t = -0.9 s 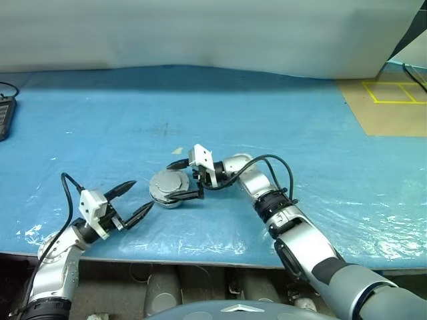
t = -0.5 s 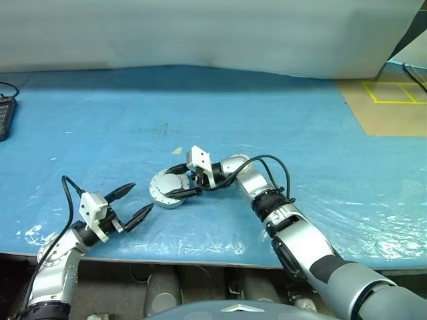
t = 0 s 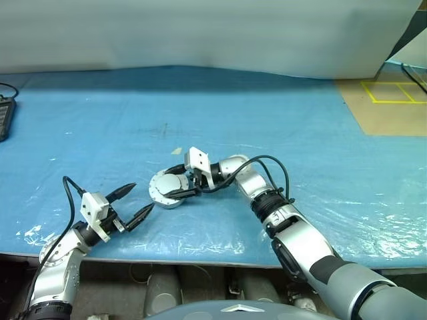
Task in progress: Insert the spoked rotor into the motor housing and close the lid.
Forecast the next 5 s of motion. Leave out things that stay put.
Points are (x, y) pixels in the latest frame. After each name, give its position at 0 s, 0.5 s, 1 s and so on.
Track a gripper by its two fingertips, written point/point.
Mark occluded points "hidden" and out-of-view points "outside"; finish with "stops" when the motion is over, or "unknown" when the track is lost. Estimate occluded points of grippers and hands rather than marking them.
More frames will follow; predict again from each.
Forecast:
left gripper: (136, 183)/(155, 203) (136, 181)/(155, 199) (136, 178)/(155, 195) (139, 174)/(155, 186) (149, 185)/(153, 189) (152, 187)/(153, 189) (153, 186)/(154, 188) (153, 185)/(154, 187) (153, 185)/(154, 187) (151, 182)/(153, 185) (147, 179)/(149, 181)
right gripper: (164, 172)/(163, 195) (163, 172)/(162, 196) (162, 173)/(161, 196) (161, 173)/(160, 197) (161, 172)/(161, 196) (170, 168)/(168, 192) (181, 162)/(177, 188) (182, 172)/(178, 185) (183, 188)/(180, 187) (185, 190)/(181, 185) (183, 186)/(180, 180)

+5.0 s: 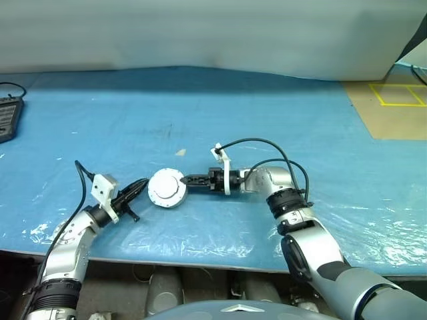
round silver lid: (167, 187) (187, 145) (188, 122) (179, 133) (174, 142) (156, 140) (125, 133) (104, 129) (101, 130) stops
round gray motor housing: (168, 190) (189, 149) (189, 127) (180, 137) (175, 145) (158, 144) (127, 137) (106, 134) (103, 135) stops
left gripper: (147, 179)/(149, 181) (155, 157)/(154, 162) (167, 147)/(165, 157) (175, 138)/(174, 151) (176, 140)/(172, 152) (157, 137)/(155, 147) (125, 128)/(126, 137) (85, 127)/(89, 136) (86, 128)/(94, 144) (140, 139)/(151, 159) (184, 149)/(197, 171)
right gripper: (183, 186)/(180, 180) (201, 145)/(200, 138) (203, 126)/(203, 117) (194, 133)/(194, 125) (193, 138)/(192, 130) (201, 131)/(199, 124) (212, 128)/(209, 122) (217, 129)/(214, 123) (222, 130)/(218, 130) (238, 135)/(229, 146) (250, 137)/(238, 158)

